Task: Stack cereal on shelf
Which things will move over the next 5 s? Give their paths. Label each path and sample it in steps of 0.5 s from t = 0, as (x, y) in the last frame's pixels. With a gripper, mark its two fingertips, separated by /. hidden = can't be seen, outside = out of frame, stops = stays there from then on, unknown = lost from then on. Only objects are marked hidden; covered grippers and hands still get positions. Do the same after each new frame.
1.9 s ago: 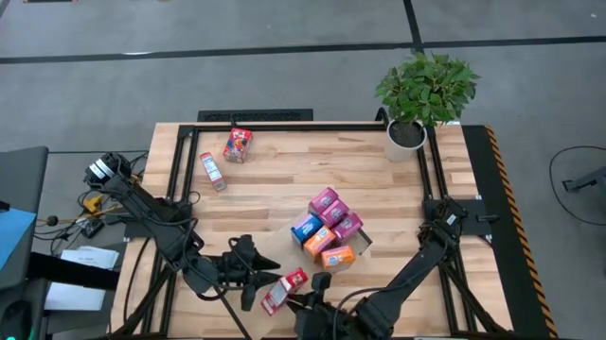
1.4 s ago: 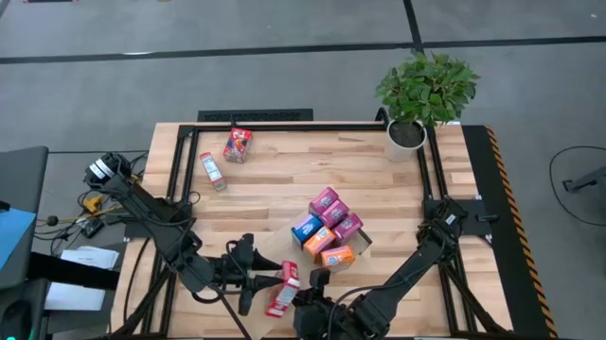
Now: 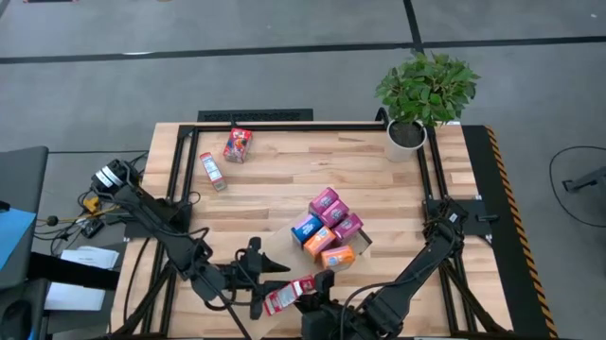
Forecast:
red cereal box: (289, 295) (291, 292) (293, 290) (296, 282) (297, 283) (296, 289) (295, 288) (298, 280) (298, 276) stops
robot's left gripper: (290, 274)/(291, 287) (292, 269)/(293, 282) (294, 264)/(296, 277) (298, 263)/(299, 277) (292, 262)/(294, 274) (289, 263)/(290, 276) (287, 266)/(288, 279) (288, 261)/(290, 274) stops
robot's right gripper: (292, 294)/(292, 288) (293, 289)/(293, 283) (296, 289)/(295, 283) (298, 285)/(296, 279) (297, 285)/(296, 280) (297, 287)/(295, 282) (294, 288)/(293, 283) (296, 284)/(294, 279) stops

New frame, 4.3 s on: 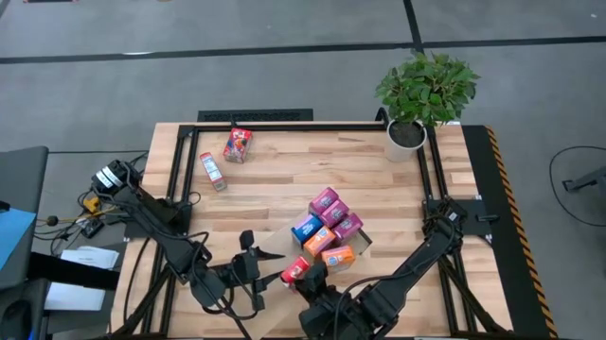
robot's left gripper: (286, 258)/(288, 271) (286, 259)/(288, 271) (286, 258)/(288, 271) (284, 255)/(286, 268) (282, 252)/(285, 265) (281, 251)/(284, 264) (281, 251)/(284, 264) (279, 254)/(281, 267) (274, 248)/(277, 260) (275, 246)/(277, 259) (265, 229)/(268, 242)
robot's right gripper: (295, 282)/(294, 277) (295, 282)/(294, 277) (296, 287)/(294, 276) (297, 289)/(296, 278) (303, 293)/(301, 283) (338, 285)/(340, 279) (341, 282)/(341, 280) (354, 272)/(354, 272) (356, 256)/(356, 255) (350, 245)/(350, 245) (356, 259)/(356, 258)

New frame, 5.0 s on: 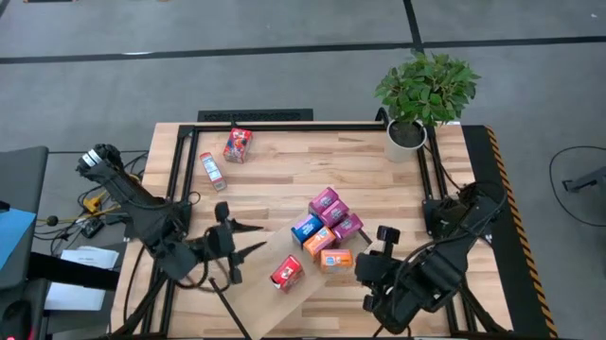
robot's left gripper: (265, 229)/(268, 242) (271, 233)/(273, 245) (269, 233)/(271, 245) (269, 233)/(271, 245) (269, 233)/(271, 245) (274, 248)/(274, 260) (283, 258)/(284, 270) (286, 260)/(286, 271) (274, 236)/(276, 247) (237, 167)/(245, 180) (226, 129)/(238, 138)
robot's right gripper: (356, 259)/(356, 258) (355, 266)/(356, 265) (350, 267)/(350, 266) (348, 265)/(349, 264) (345, 255)/(345, 254) (355, 271)/(355, 271) (354, 272)/(355, 271) (355, 272)/(355, 271) (356, 271)/(356, 268) (351, 258)/(352, 251) (347, 256)/(352, 244)

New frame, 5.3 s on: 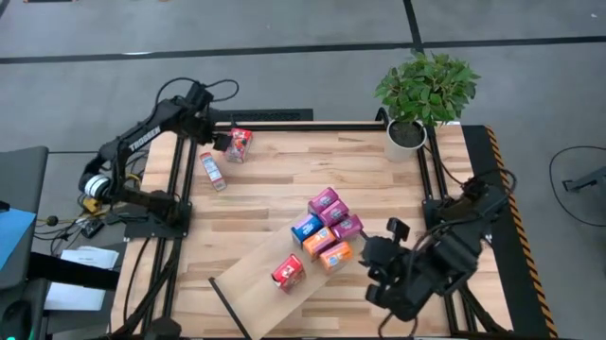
red cereal box: (213, 172) (213, 172) (213, 172) (214, 171) (215, 171) (217, 170) (217, 170) (219, 169) (231, 149) (241, 132) (248, 132)
robot's left gripper: (215, 141)/(227, 145) (199, 150)/(215, 152) (198, 160)/(215, 159) (205, 164)/(221, 160) (207, 162)/(222, 159) (205, 162)/(221, 158) (207, 164)/(222, 161) (213, 163)/(221, 163) (227, 149)/(233, 151) (226, 111)/(228, 119) (248, 124)/(248, 134)
robot's right gripper: (357, 258)/(361, 249) (371, 255)/(374, 245) (378, 258)/(381, 248) (384, 254)/(386, 245) (383, 253)/(386, 244) (383, 252)/(386, 243) (383, 252)/(386, 243) (383, 252)/(386, 243) (388, 201)/(390, 191) (355, 132)/(358, 112) (295, 131)/(295, 111)

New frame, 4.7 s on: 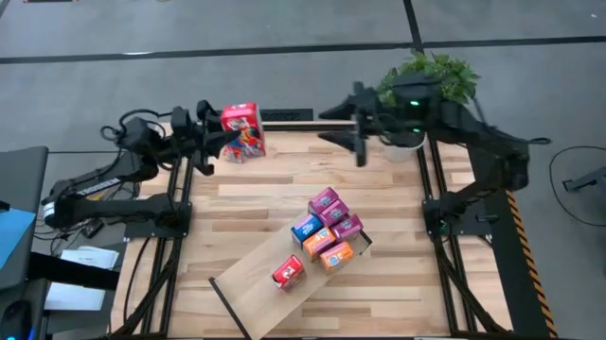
red cereal box: (243, 130) (252, 133) (260, 135) (260, 134) (260, 134) (261, 134) (262, 137) (268, 148) (272, 160) (274, 167) (274, 167)
robot's left gripper: (237, 119)/(237, 128) (250, 123)/(250, 134) (256, 125)/(256, 136) (256, 125)/(256, 136) (252, 122)/(252, 133) (257, 125)/(258, 137) (260, 128)/(260, 140) (232, 134)/(235, 152) (249, 138)/(250, 158) (237, 134)/(237, 154) (257, 143)/(255, 163)
robot's right gripper: (319, 134)/(320, 115) (289, 136)/(288, 117) (278, 141)/(277, 122) (275, 141)/(276, 115) (275, 142)/(275, 118) (268, 149)/(268, 127) (269, 143)/(269, 133) (274, 154)/(274, 142) (277, 173)/(276, 160) stops

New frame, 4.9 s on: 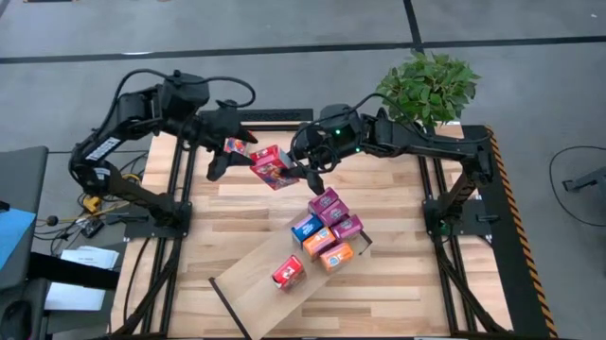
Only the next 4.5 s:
red cereal box: (274, 167) (274, 164) (274, 164) (274, 163) (277, 157) (282, 150) (296, 141) (296, 144) (293, 143) (284, 150)
robot's left gripper: (257, 142)/(255, 162) (261, 143)/(259, 162) (266, 145)/(264, 164) (265, 146)/(264, 162) (258, 144)/(258, 155) (261, 138)/(261, 149) (255, 138)/(256, 148) (256, 133)/(256, 148) (268, 125)/(267, 153) (277, 130)/(274, 158)
robot's right gripper: (279, 174)/(278, 162) (279, 171)/(278, 159) (279, 173)/(278, 160) (279, 174)/(278, 160) (287, 160)/(287, 146) (289, 159)/(289, 145) (305, 150)/(304, 135) (305, 150)/(304, 135) (303, 152)/(302, 137) (293, 157)/(292, 141)

